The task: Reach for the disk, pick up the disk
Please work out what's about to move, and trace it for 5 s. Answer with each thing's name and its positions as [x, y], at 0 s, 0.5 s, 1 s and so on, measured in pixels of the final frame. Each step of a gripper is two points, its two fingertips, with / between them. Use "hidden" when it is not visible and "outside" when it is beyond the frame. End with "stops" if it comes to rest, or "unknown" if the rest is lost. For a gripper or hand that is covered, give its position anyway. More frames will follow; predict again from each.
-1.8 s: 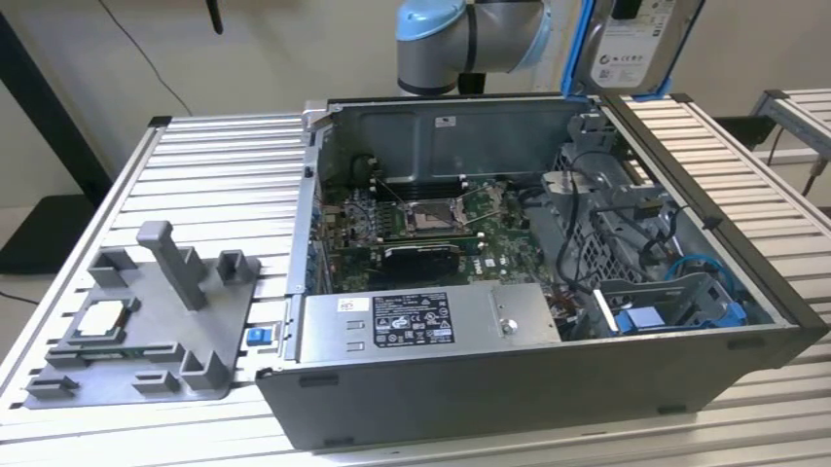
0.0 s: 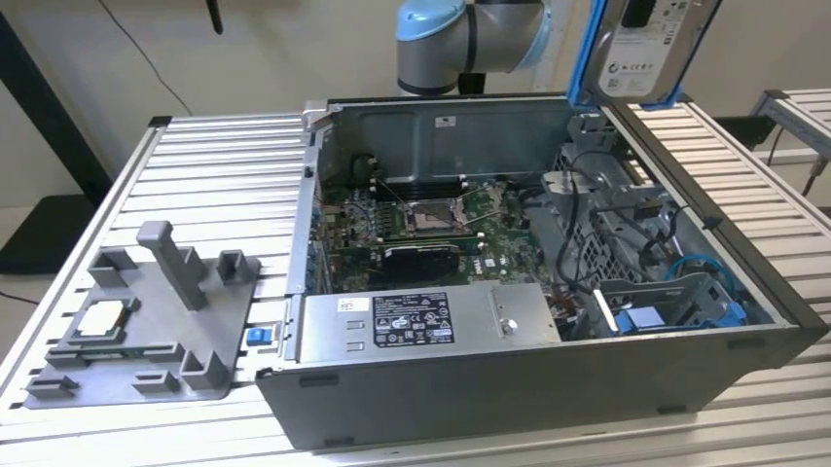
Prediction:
hard disk in blue caddy: [645, 29] [650, 32] [655, 37] [661, 41] [667, 47] [674, 53] [680, 60] [686, 66] [691, 74] [696, 83] [701, 91]
gripper: [624, 27]/[624, 27] [628, 31]/[628, 31] [633, 35]/[633, 35] [638, 39]/[638, 39] [643, 43]/[643, 43] [651, 50]/[651, 50] [658, 57]/[658, 57] [662, 63]/[662, 63] [665, 70]/[665, 70] [672, 81]/[672, 81] [681, 93]/[681, 93]

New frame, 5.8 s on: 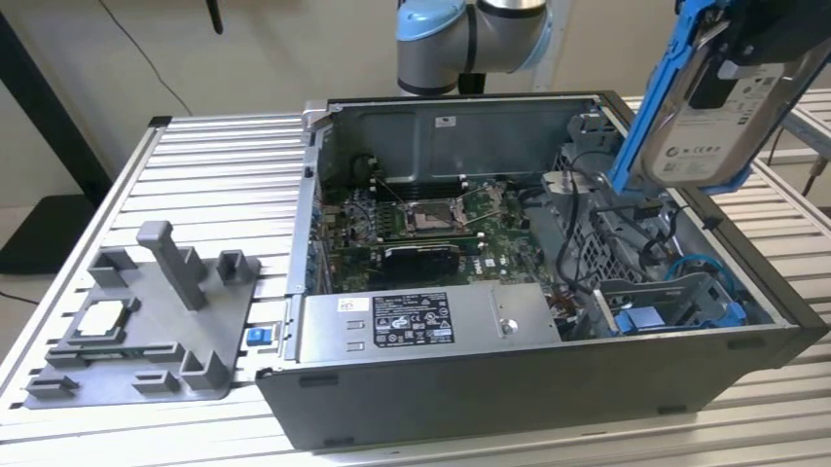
hard disk in blue caddy: [709, 105] [711, 112] [713, 118] [714, 128] [714, 141] [715, 159] [717, 176] [717, 196] [710, 209] stops
gripper: [690, 107]/[690, 107] [693, 113]/[693, 113] [695, 119]/[695, 119] [694, 128]/[694, 128] [694, 143]/[694, 143] [697, 162]/[697, 162] [699, 181]/[699, 181] [701, 201]/[701, 201] [693, 214]/[693, 214] stops

